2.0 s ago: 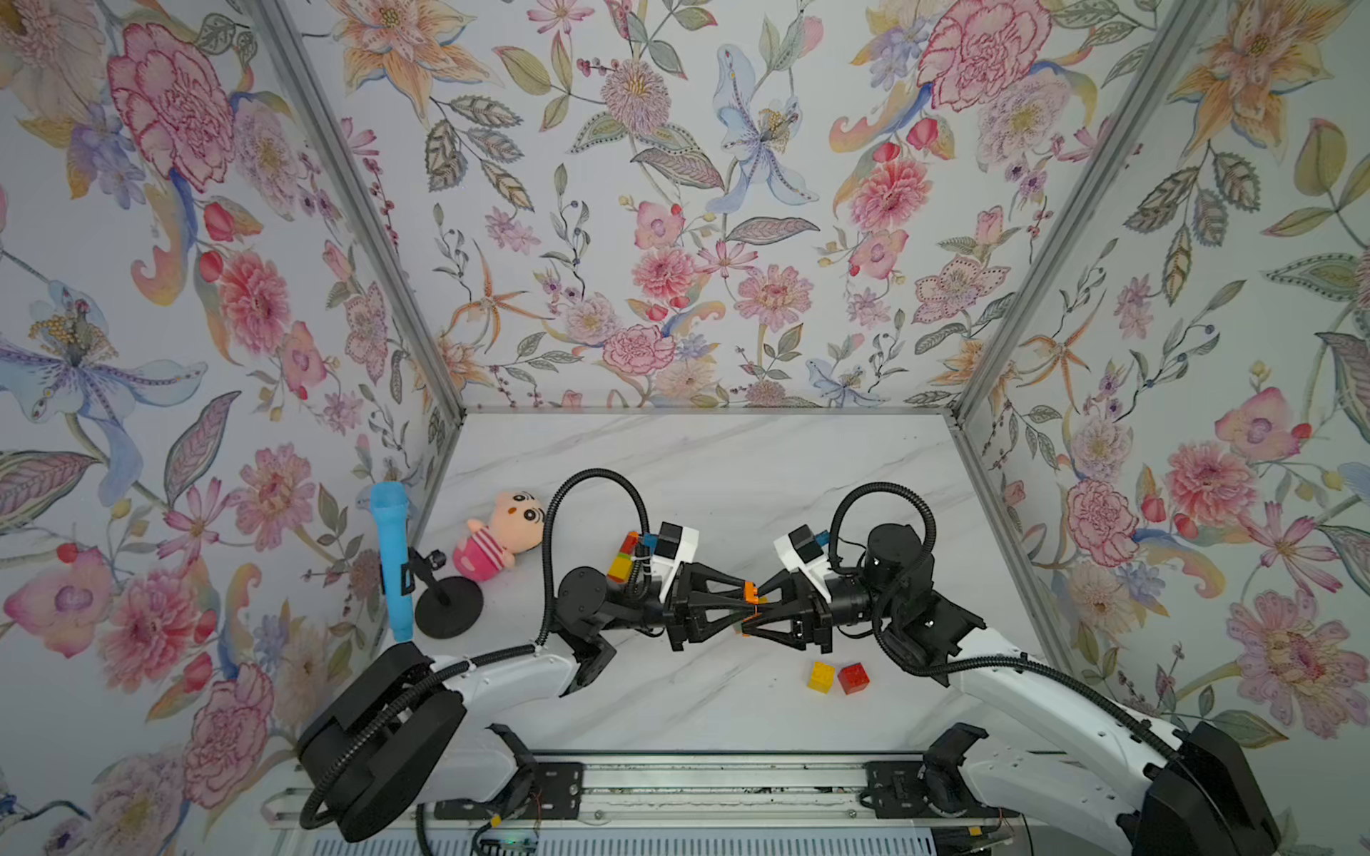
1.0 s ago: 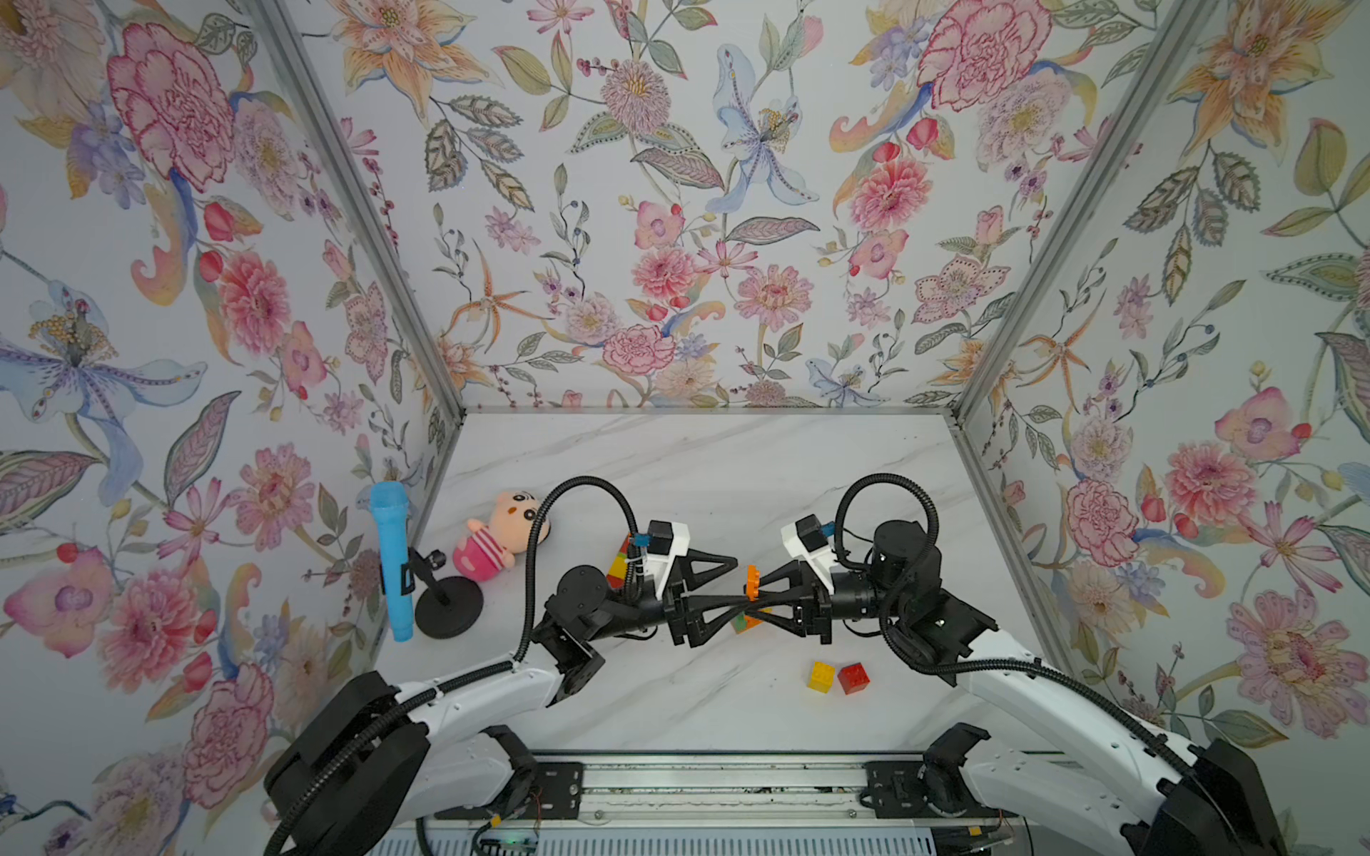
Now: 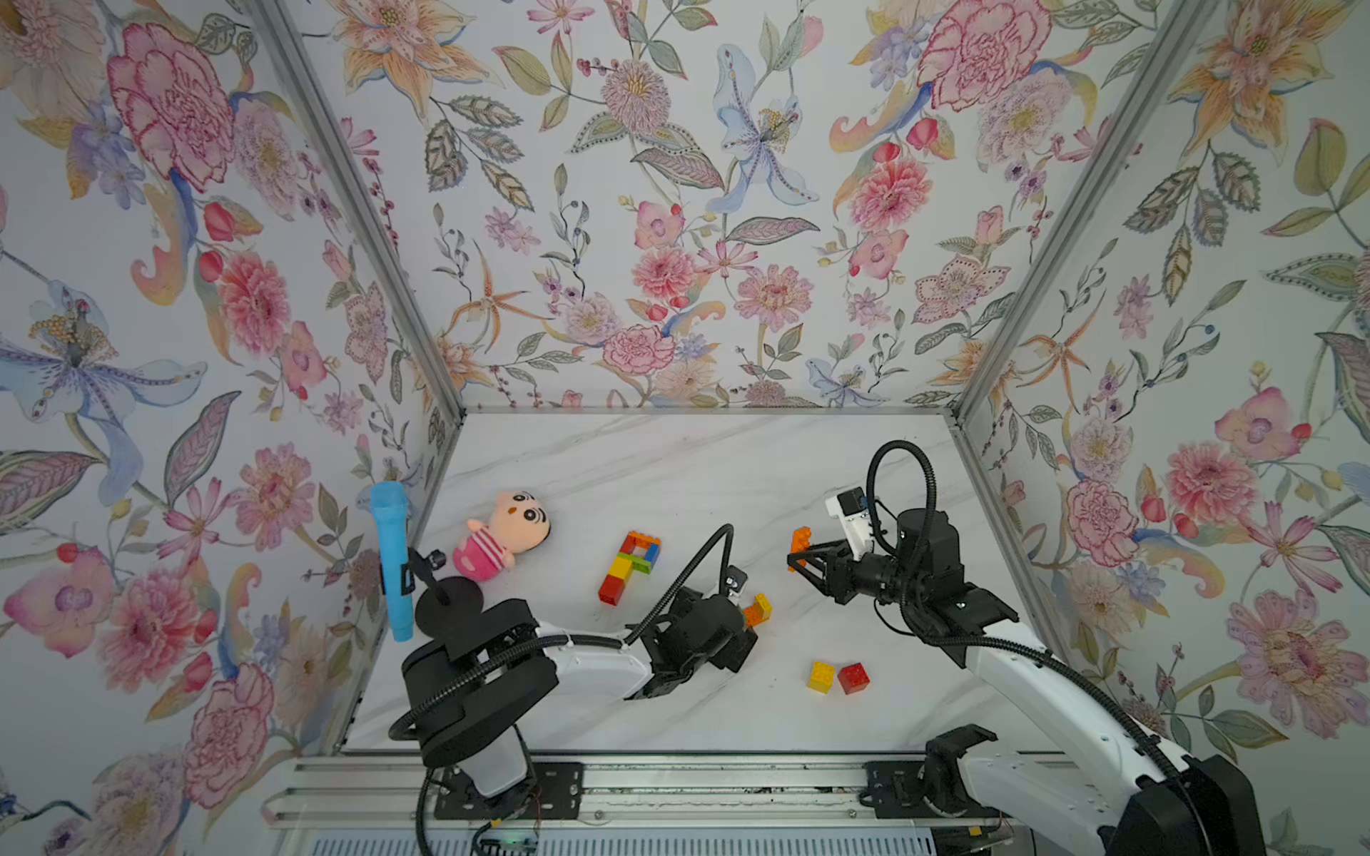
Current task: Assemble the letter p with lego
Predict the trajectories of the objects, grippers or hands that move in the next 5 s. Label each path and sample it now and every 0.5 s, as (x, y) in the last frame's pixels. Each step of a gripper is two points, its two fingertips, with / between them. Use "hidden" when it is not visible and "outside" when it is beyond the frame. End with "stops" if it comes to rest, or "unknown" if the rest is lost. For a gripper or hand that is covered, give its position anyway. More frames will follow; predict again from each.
long orange lego brick: (801, 544) (798, 546) (773, 556) (743, 582) hidden hidden hidden hidden hidden hidden hidden
robot's left gripper: (703, 598)/(750, 629) (687, 591)/(735, 617) (665, 584)/(716, 608) (618, 578)/(667, 587) (643, 580)/(686, 592) (664, 588)/(699, 598) stops
robot's right gripper: (789, 558)/(798, 553) (788, 562)/(797, 557) (766, 570)/(777, 564) (743, 599)/(755, 588) (748, 612)/(759, 601) stops

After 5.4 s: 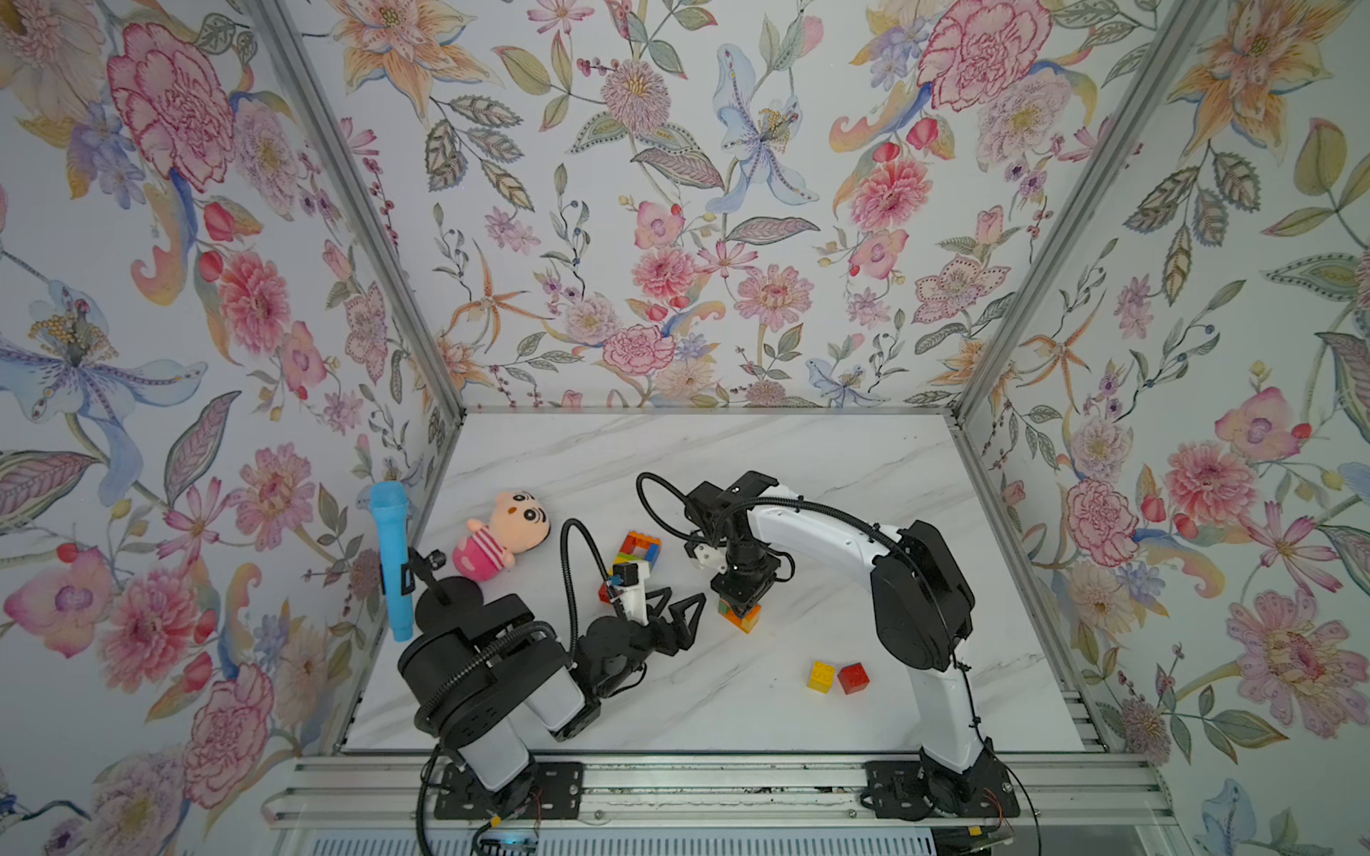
robot's left gripper: (671, 591)/(704, 598) (684, 589)/(715, 595) (700, 586)/(724, 589) (711, 590)/(730, 592) stops

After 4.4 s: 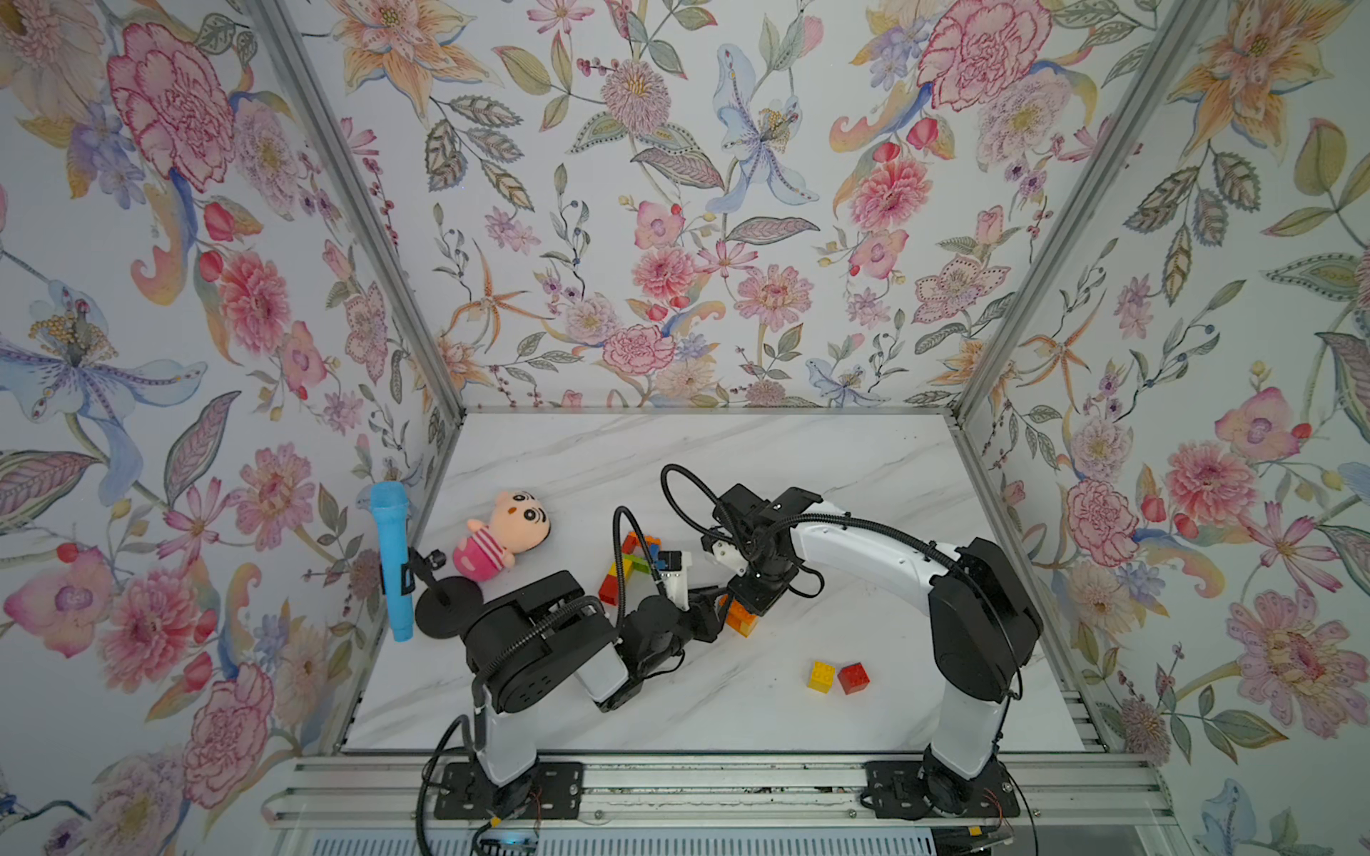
robot's left gripper: (719, 590)/(734, 592) (720, 593)/(731, 594) (722, 593)/(730, 594) (721, 593)/(733, 594) (714, 587)/(734, 589) (660, 591)/(689, 595) (596, 576)/(641, 579) (576, 584)/(628, 586) (570, 586)/(623, 585) (561, 572)/(614, 569) (557, 576)/(611, 576)
robot's right gripper: (749, 610)/(753, 605) (748, 610)/(753, 605) (748, 609)/(753, 603) (747, 609)/(755, 601) (743, 605)/(755, 593) (747, 605)/(763, 590) (737, 611)/(755, 591) (742, 615)/(757, 596) (752, 606)/(777, 578) (810, 592)/(864, 584) (816, 614)/(860, 625)

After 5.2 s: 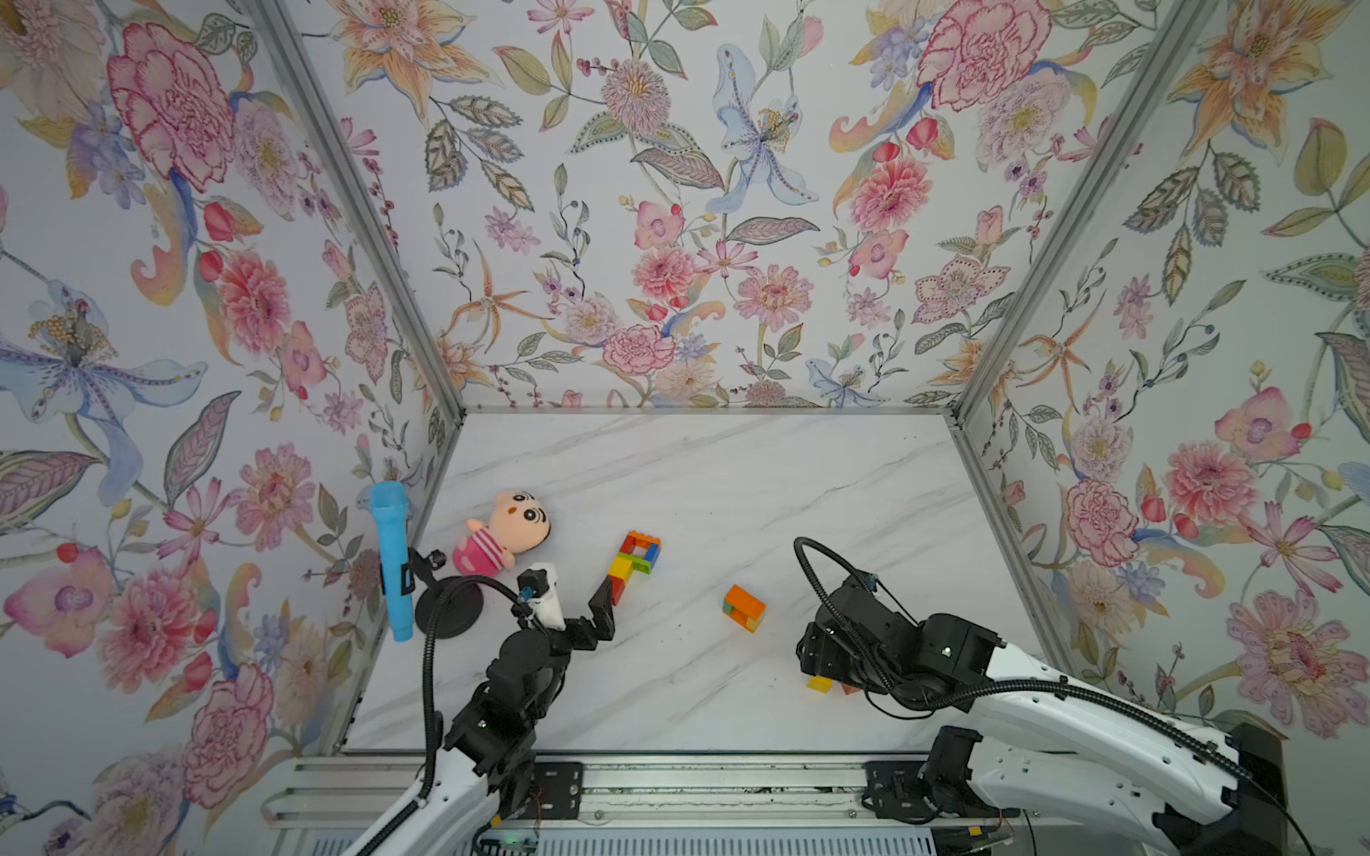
small yellow lego brick: (820, 676) hidden hidden hidden hidden hidden (719, 646) stops
robot's left gripper: (554, 579)/(608, 581) (552, 580)/(606, 581) (551, 580)/(606, 582) (551, 579)/(605, 581) (549, 578)/(603, 580) (549, 579)/(603, 580) (549, 579)/(603, 581) (549, 578)/(603, 581) (550, 579)/(605, 581) (551, 579)/(606, 582) (583, 585)/(634, 598)
robot's right gripper: (800, 648)/(844, 661) (806, 669)/(840, 682) (810, 677)/(833, 685) (754, 663)/(772, 666) (708, 653)/(728, 654) (714, 641)/(752, 642) (831, 664)/(872, 668) (847, 677)/(887, 681) (843, 678)/(867, 679) (842, 678)/(866, 679) (830, 661)/(847, 661)

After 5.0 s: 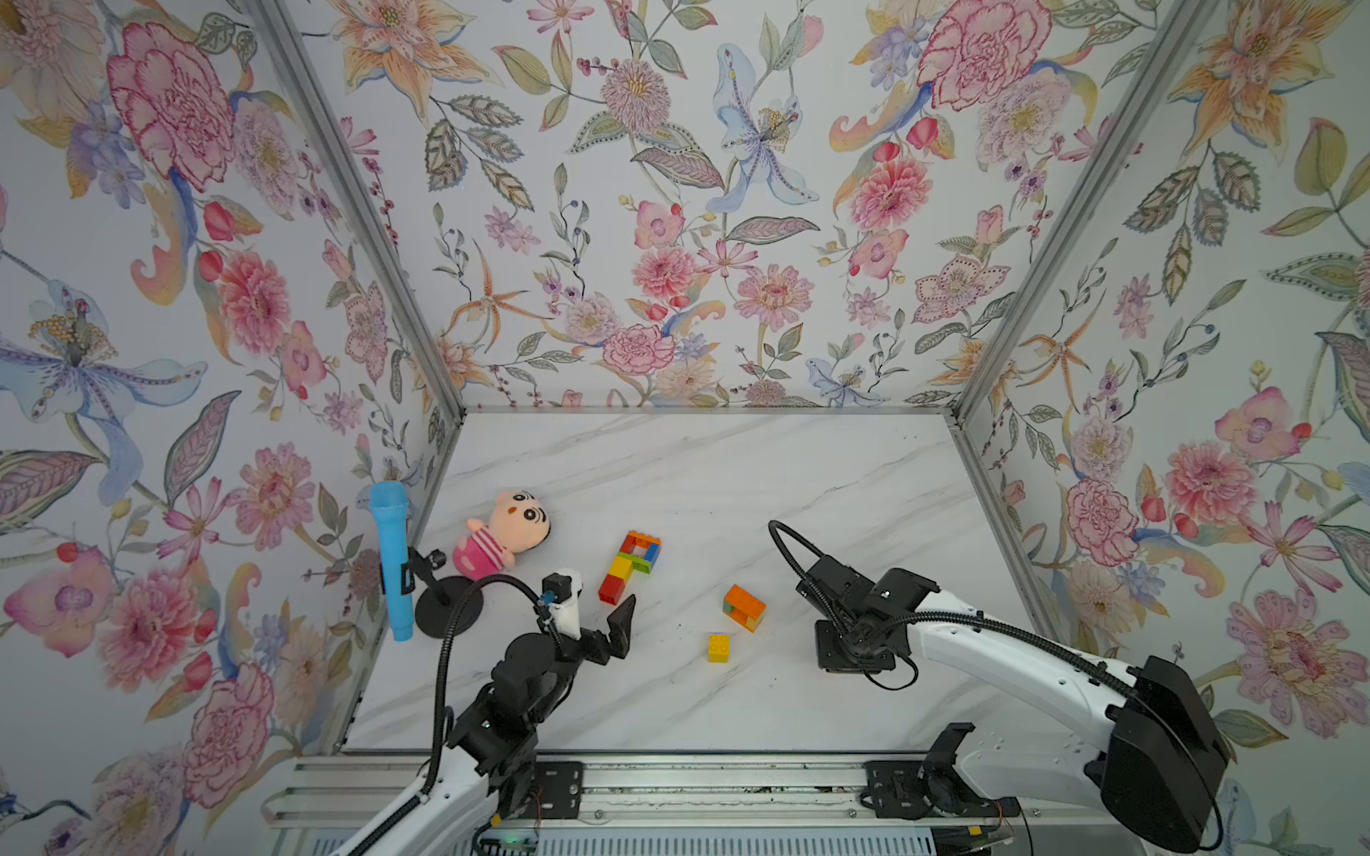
robot's left gripper: (583, 585)/(634, 598) (625, 607)/(672, 632) (612, 594)/(659, 613) (608, 594)/(656, 611) (608, 594)/(656, 611) (608, 594)/(656, 611) (609, 594)/(656, 611) (608, 594)/(655, 611) (608, 594)/(655, 610) (607, 595)/(655, 610) (608, 616)/(658, 629)
robot's right gripper: (830, 661)/(848, 661) (766, 645)/(784, 645) (716, 636)/(734, 636) (711, 640)/(728, 639) (712, 641)/(730, 641) (712, 642)/(729, 642) (711, 643)/(728, 643) (711, 645)/(728, 645) (707, 643)/(729, 642) (701, 629)/(735, 626) (768, 599)/(802, 584)

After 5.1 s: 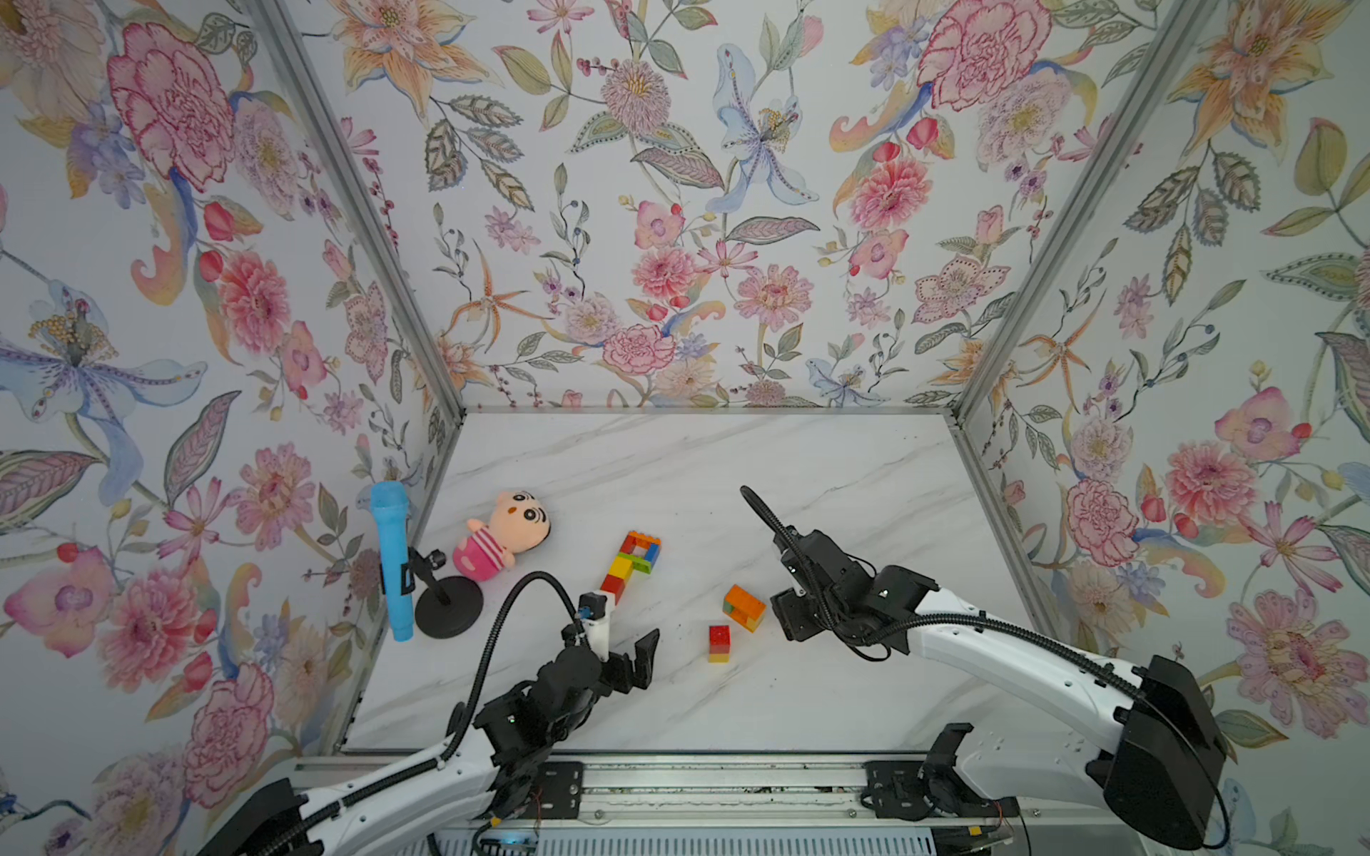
long orange lego brick: (743, 603) (743, 603) (743, 603) (744, 602) (746, 600) (753, 585) (763, 572) (768, 571) (754, 581) (729, 608) (718, 618)
green, orange and yellow lego assembly: (743, 612) (743, 612) (743, 612) (743, 610) (744, 608) (749, 596) (759, 583) (762, 582) (750, 592) (725, 621) (716, 631)
robot's left gripper: (608, 619)/(658, 633) (615, 613)/(667, 627) (626, 607)/(677, 622) (629, 612)/(679, 627) (633, 613)/(684, 629) (659, 627)/(706, 657) (687, 632)/(738, 660) (676, 626)/(727, 649) (663, 626)/(715, 651) (613, 594)/(663, 607) (636, 596)/(681, 611)
robot's right gripper: (774, 610)/(807, 594) (756, 621)/(783, 599) (749, 624)/(772, 605) (740, 616)/(758, 599) (742, 611)/(753, 599) (748, 595)/(760, 585) (759, 585)/(771, 575) (764, 583)/(777, 574) (753, 593)/(766, 581) (729, 620)/(740, 605) (717, 630)/(730, 616)

